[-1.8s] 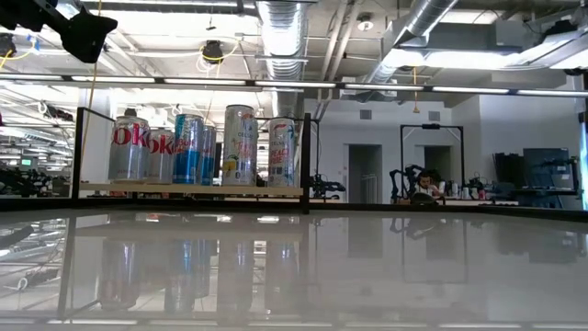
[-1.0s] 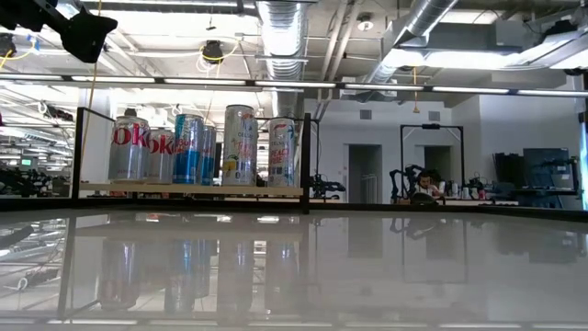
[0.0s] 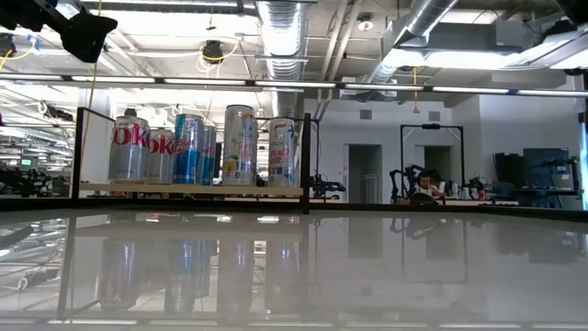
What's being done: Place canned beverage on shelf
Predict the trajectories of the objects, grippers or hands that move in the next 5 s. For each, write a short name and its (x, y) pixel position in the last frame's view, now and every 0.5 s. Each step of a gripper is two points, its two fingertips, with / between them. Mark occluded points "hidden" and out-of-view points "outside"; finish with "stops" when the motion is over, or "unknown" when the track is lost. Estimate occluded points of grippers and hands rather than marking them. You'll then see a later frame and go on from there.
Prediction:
white Celsius Peach Vibe can: hidden hidden hidden hidden hidden hidden hidden (351, 98) (290, 126) (281, 148) (281, 152)
robot's right gripper: outside outside outside outside outside outside (544, 63)/(555, 78) (363, 44)/(370, 61) (281, 76)/(286, 88) (288, 88)/(292, 98) (284, 83)/(290, 98)

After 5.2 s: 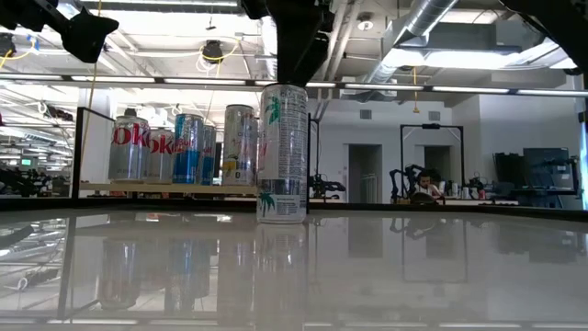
white Celsius Peach Vibe can: (282, 154) (282, 154) (282, 154) (282, 154) (282, 154) (278, 155) (277, 155) (277, 155) (274, 155) (269, 154) (261, 151)
robot's left gripper: (117, 24)/outside (117, 24)/outside (117, 25)/outside (116, 24)/outside (118, 26)/outside (123, 35)/outside stops
robot's right gripper: (286, 82)/(296, 98) (313, 60)/(328, 73) (348, 50)/(353, 48) (348, 48)/(368, 77) (280, 50)/(315, 80) (235, 65)/(287, 78) (257, 75)/(307, 91) (257, 87)/(304, 100) (251, 107)/(293, 116) (237, 116)/(266, 120) (198, 87)/(217, 101)

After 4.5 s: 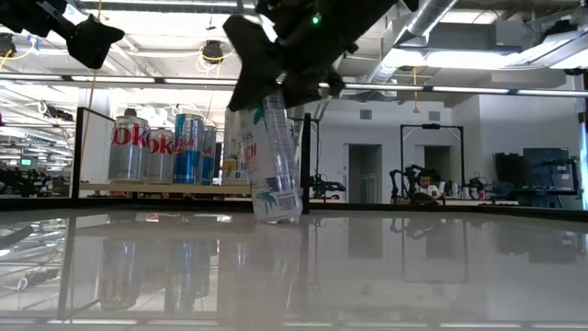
white Celsius Peach Vibe can: (269, 154) (261, 151) (253, 149) (244, 147) (244, 147) (243, 147) (242, 147) (242, 147) (242, 147) (243, 140) (252, 115)
robot's right gripper: (237, 116)/(266, 120) (198, 87)/(217, 101) (198, 100)/(222, 116) (203, 85)/(228, 104) (226, 57)/(244, 80) (236, 69)/(253, 87) (239, 61)/(256, 79) (237, 66)/(257, 86) (236, 90)/(257, 103) (239, 89)/(255, 100) (250, 63)/(261, 73)

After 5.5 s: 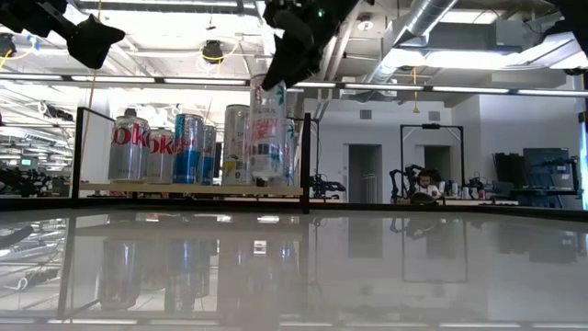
white Celsius Peach Vibe can: (267, 126) (275, 135) (279, 139) (278, 139) (277, 138) (278, 140) stops
robot's right gripper: (263, 84)/(271, 91) (272, 96)/(279, 100) (276, 104)/(283, 109) (276, 105)/(283, 110) (276, 105)/(283, 110) (276, 107)/(284, 111) (276, 106)/(284, 111) (276, 106)/(283, 111) (274, 111)/(282, 115) (273, 117)/(281, 121) (279, 119)/(286, 123)

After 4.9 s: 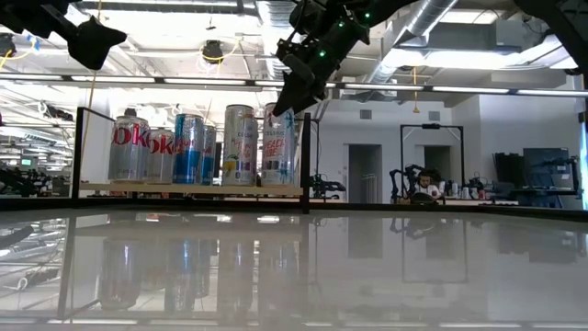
robot's left gripper: (125, 36)/outside (125, 36)/outside (125, 36)/outside (125, 36)/outside (125, 36)/outside (136, 38)/(111, 5) (160, 60)/(141, 35) (164, 92)/(149, 73) (164, 106)/(152, 89) (161, 114)/(144, 98) (159, 115)/(140, 97)
robot's right gripper: (279, 119)/(286, 123) (278, 123)/(288, 127) (281, 111)/(291, 116) (299, 72)/(305, 83) (382, 35)/(378, 47) (389, 24)/(388, 26) (413, 51)/(412, 52) (425, 95)/(424, 96) (429, 125)/(429, 126) (430, 129)/(430, 131) (431, 130)/(431, 131)

